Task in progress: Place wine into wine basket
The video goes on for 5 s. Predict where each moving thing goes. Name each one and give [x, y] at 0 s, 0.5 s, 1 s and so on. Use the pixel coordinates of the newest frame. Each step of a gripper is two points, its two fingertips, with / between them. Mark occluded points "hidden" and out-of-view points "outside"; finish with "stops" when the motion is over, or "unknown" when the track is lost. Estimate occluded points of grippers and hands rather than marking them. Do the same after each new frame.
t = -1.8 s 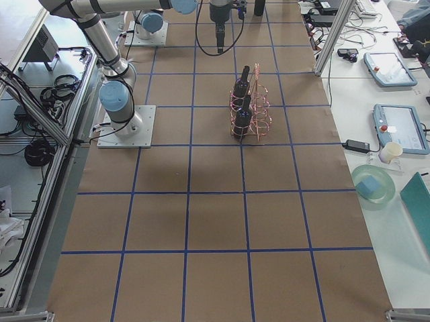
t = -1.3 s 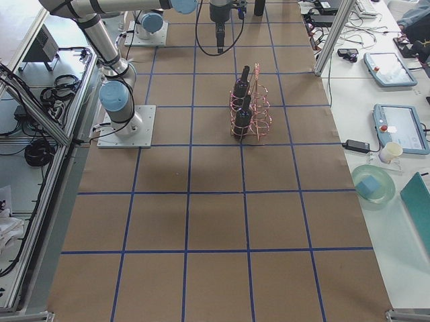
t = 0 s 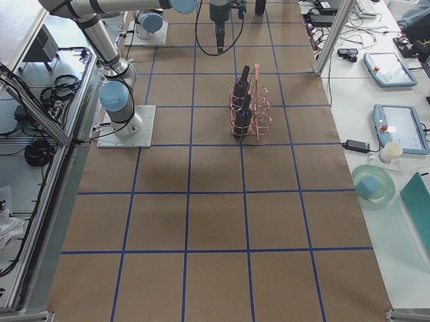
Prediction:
dark wine bottle: [261, 1] [262, 5] [258, 13] [250, 24] [243, 35] [232, 40] [230, 42] stops
robot's left gripper: outside outside outside [251, 2]/[252, 5] [240, 12]/[240, 15] [229, 18]/[229, 21] [228, 20]/[228, 23] [227, 20]/[227, 24] [226, 5]/[228, 14] outside outside
robot's right gripper: [220, 40]/[220, 54] [220, 40]/[220, 54] [220, 40]/[220, 54] [220, 40]/[220, 54] [220, 40]/[220, 54] [220, 40]/[220, 54] [220, 40]/[220, 54] [220, 40]/[220, 54] [221, 37]/[221, 51] [220, 23]/[219, 36] [225, 8]/[222, 19]

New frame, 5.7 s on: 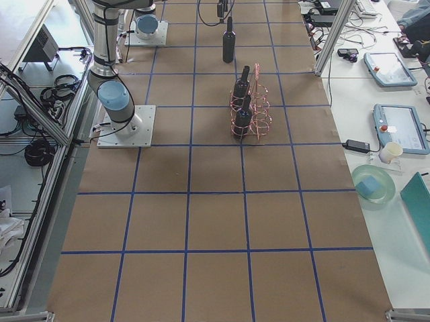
dark wine bottle: [228, 44] [228, 44] [228, 44] [228, 44] [228, 44] [228, 43] [227, 41] [226, 39] [222, 44] [220, 57] [229, 69]
robot's right gripper: [225, 13]/[221, 23] [229, 21]/[226, 31] [232, 21]/[230, 31] [232, 21]/[229, 30] [230, 23]/[228, 30] [229, 26]/[227, 29] [228, 24]/[227, 28] [227, 20]/[226, 24] [224, 21]/[223, 25] [218, 36]/[219, 41] [232, 51]/[233, 56]

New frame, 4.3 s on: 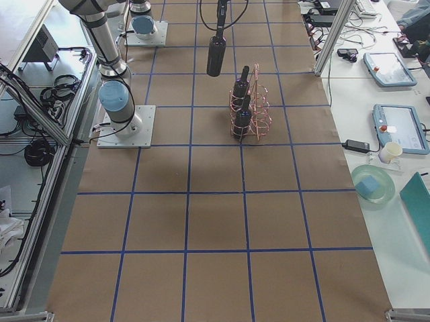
dark wine bottle: [216, 53] [225, 65] [235, 77] [240, 85] [243, 88] [243, 90] [243, 91] [243, 93] [243, 96] [243, 99] [242, 102]
robot's right gripper: [219, 30]/[219, 35] [225, 46]/[226, 51] [237, 58]/[239, 63] [242, 62]/[244, 68] [243, 67]/[245, 72] [244, 68]/[245, 73] [244, 70]/[246, 75] [242, 73]/[244, 78] [242, 78]/[243, 84] [242, 82]/[244, 88] [241, 85]/[242, 91]

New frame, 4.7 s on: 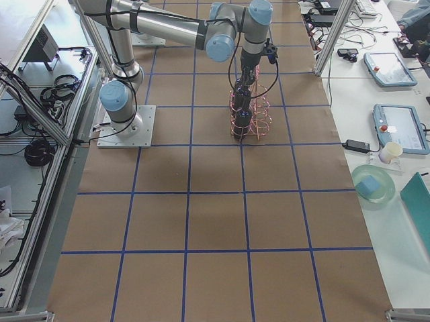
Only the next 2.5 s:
robot's right gripper: [242, 84]/[244, 89] [241, 85]/[242, 91] [243, 71]/[246, 86] [231, 43]/[232, 57] [226, 35]/[226, 49] [228, 37]/[229, 51]

